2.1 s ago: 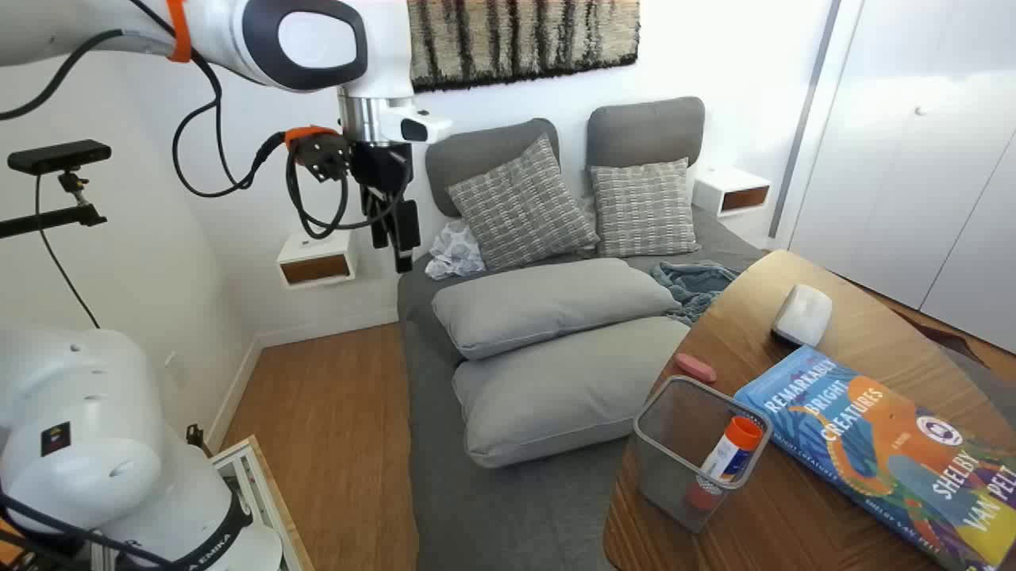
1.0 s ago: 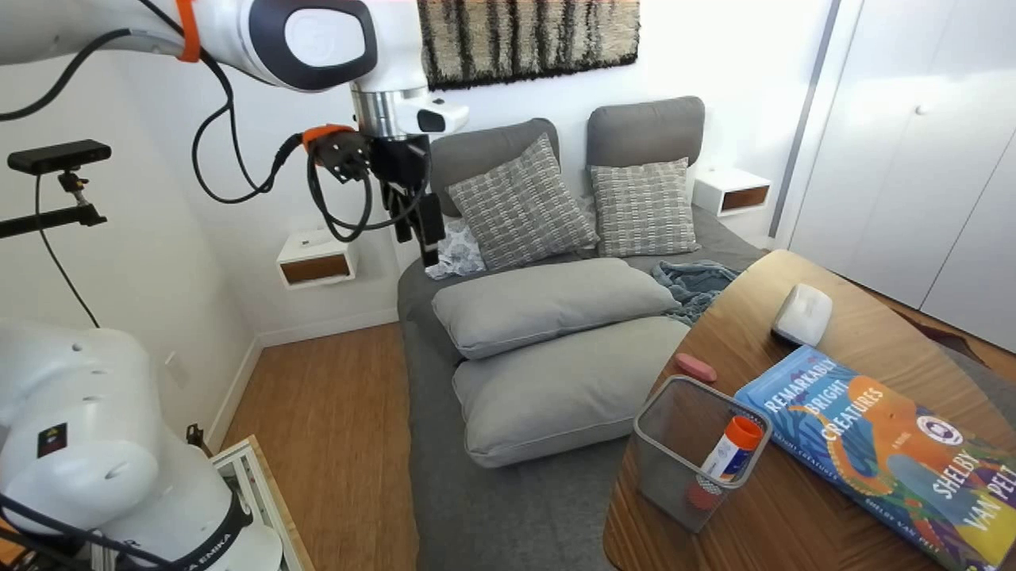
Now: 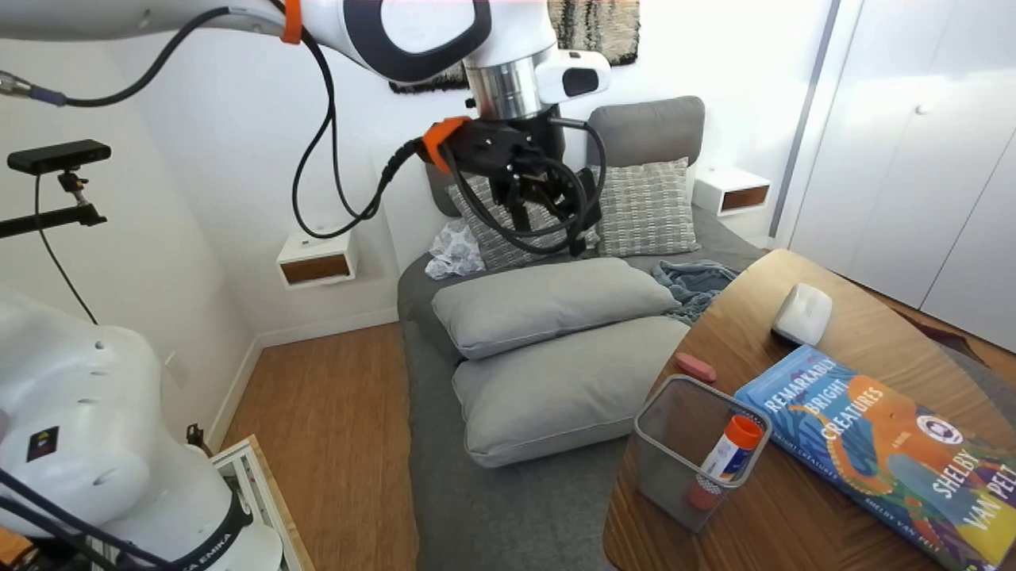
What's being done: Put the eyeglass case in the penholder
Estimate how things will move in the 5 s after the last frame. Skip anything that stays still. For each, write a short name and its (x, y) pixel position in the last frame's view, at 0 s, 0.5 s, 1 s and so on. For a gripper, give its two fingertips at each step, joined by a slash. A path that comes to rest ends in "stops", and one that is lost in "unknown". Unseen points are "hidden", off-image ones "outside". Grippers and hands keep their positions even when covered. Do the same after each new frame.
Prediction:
gripper: (578, 255)/(529, 238) (578, 254)/(529, 237) (588, 252)/(538, 236) (649, 222)/(597, 215) (724, 201)/(663, 205) (756, 213)/(692, 215) (767, 226)/(702, 224) (813, 292)/(745, 281) (815, 321)/(748, 305) (827, 325)/(759, 311) (826, 348)/(762, 331)

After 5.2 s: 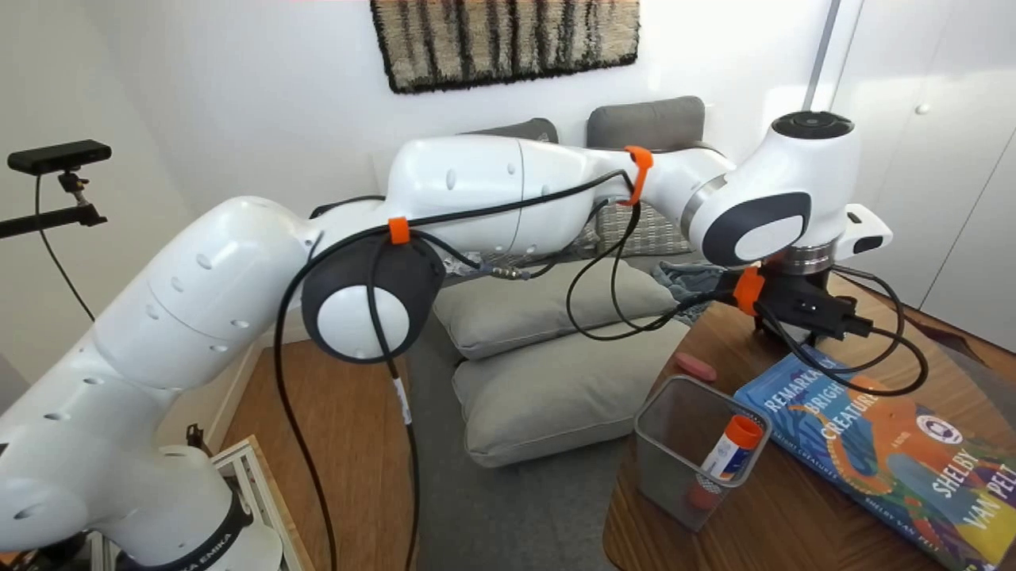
white and black eyeglass case: hidden hidden hidden hidden (797, 195) (776, 227) (749, 251) (740, 253) (732, 265) (730, 266) (731, 274)
gripper: (813, 347)/(763, 330) (807, 340)/(761, 324) (838, 269)/(782, 260) (874, 222)/(799, 229) (856, 190)/(775, 212) (825, 227)/(746, 253) (796, 250)/(712, 286) (794, 223)/(713, 272) (783, 231)/(714, 278) (784, 233)/(715, 280) (793, 229)/(726, 277)

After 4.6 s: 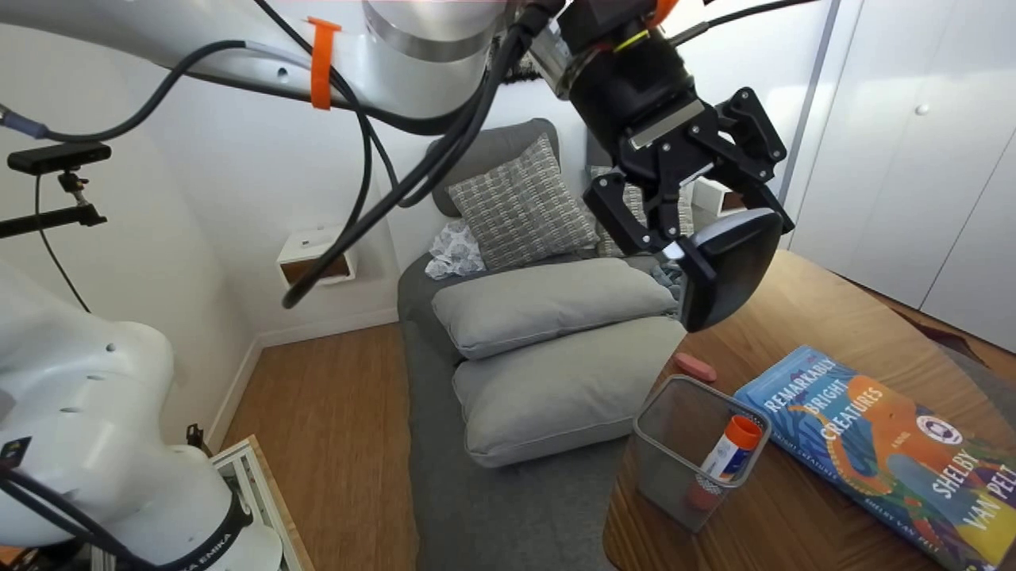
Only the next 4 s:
white and black eyeglass case: (730, 266) (731, 275) (732, 284) (735, 313) (714, 345) (705, 364) (694, 394) (689, 427) (694, 443)
gripper: (784, 233)/(715, 280) (793, 228)/(729, 275) (797, 236)/(754, 274) (802, 260)/(768, 295) (768, 304)/(735, 340) (759, 312)/(728, 348) (736, 353)/(706, 388) (731, 396)/(698, 431) (764, 355)/(709, 404)

